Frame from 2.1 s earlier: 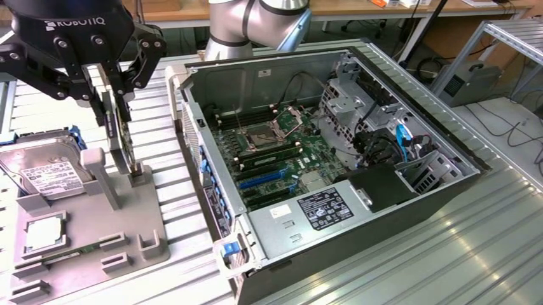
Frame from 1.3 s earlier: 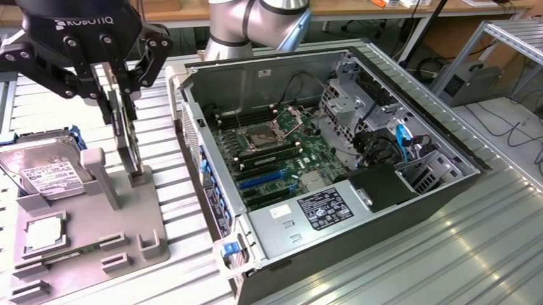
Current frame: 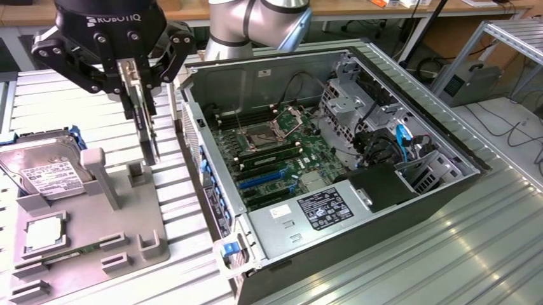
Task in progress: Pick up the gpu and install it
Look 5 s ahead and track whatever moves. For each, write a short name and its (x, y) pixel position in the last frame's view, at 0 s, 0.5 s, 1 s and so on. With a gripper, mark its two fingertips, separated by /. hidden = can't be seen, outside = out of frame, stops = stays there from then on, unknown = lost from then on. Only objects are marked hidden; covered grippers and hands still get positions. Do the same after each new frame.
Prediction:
graphics card: (143, 119) (149, 118) (155, 117) (160, 115) (166, 114) (172, 112) (176, 111) (180, 110) (183, 109) (186, 108) (189, 107)
gripper: (149, 110)/(133, 112) (155, 108)/(139, 111) (160, 107)/(144, 110) (166, 106)/(150, 108) (172, 104)/(157, 107) (176, 103)/(161, 106) (180, 102)/(165, 105) (183, 102)/(169, 104) (186, 101)/(172, 104) (188, 101)/(174, 103) (192, 100)/(178, 102)

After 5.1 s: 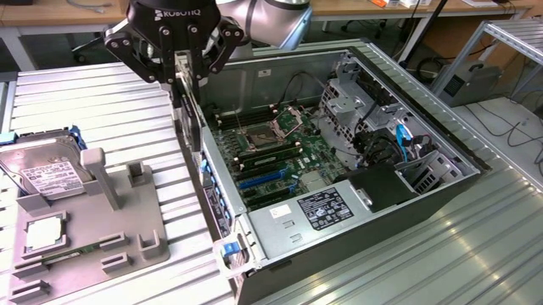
graphics card: (190, 107) (200, 104) (211, 102) (221, 99) (230, 97) (237, 95) (245, 93) (253, 91) (260, 89) stops
gripper: (193, 99)/(179, 102) (203, 97)/(189, 99) (213, 95)/(200, 97) (223, 92)/(210, 94) (233, 90)/(220, 92) (240, 88)/(227, 90) (245, 87)/(233, 89) (251, 85)/(238, 87) (262, 82)/(251, 84) stops

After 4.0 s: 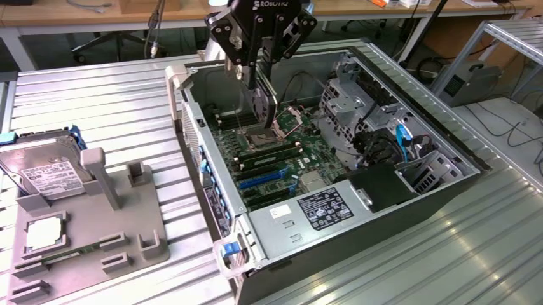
graphics card: (260, 89) (261, 89) (262, 88) (263, 88) (266, 87) (272, 86) (278, 84) (283, 83) (286, 82) (290, 81) (293, 81)
gripper: (262, 82)/(251, 84) (262, 82)/(251, 84) (262, 82)/(251, 84) (263, 82)/(251, 84) (268, 81)/(257, 83) (275, 80)/(264, 82) (282, 79)/(271, 80) (287, 78)/(276, 80) (291, 77)/(281, 79) (294, 77)/(284, 79) (297, 77)/(286, 78)

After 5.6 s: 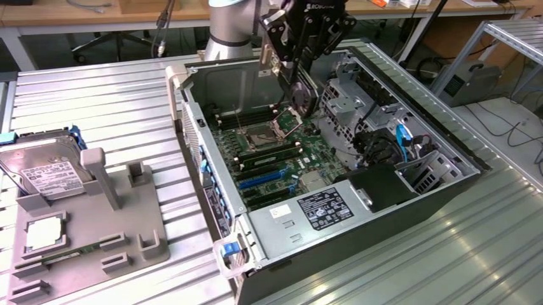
graphics card: (297, 80) (302, 78) (306, 77) (311, 76) (317, 76) (323, 75) (328, 75) (333, 75) (336, 75) (339, 75) (341, 75)
gripper: (301, 75)/(291, 77) (305, 75)/(295, 76) (311, 73)/(301, 75) (315, 73)/(306, 75) (320, 72)/(311, 74) (327, 71)/(317, 74) (333, 72)/(324, 74) (338, 73)/(330, 75) (340, 74)/(332, 76) (341, 75)/(332, 77) (345, 75)/(336, 76)

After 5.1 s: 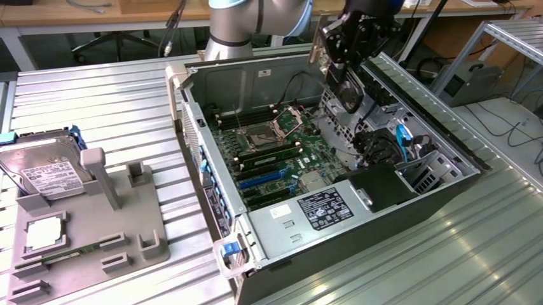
graphics card: (342, 75) (347, 75) stops
gripper: (348, 74)/(339, 76) (354, 73)/(345, 75) (359, 72)/(351, 74) stops

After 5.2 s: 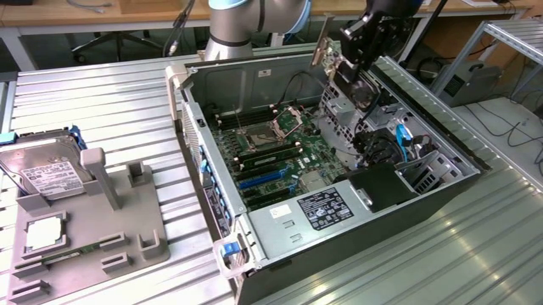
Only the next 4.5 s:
graphics card: (350, 75) (347, 75) (345, 76) (343, 77) (341, 77) (340, 78) (338, 79) (336, 79) stops
gripper: (359, 74)/(351, 76) (357, 74)/(350, 77) (355, 75)/(349, 77) (354, 75)/(348, 78) (352, 75)/(347, 79) (351, 76)/(346, 80) (350, 76)/(346, 80) stops

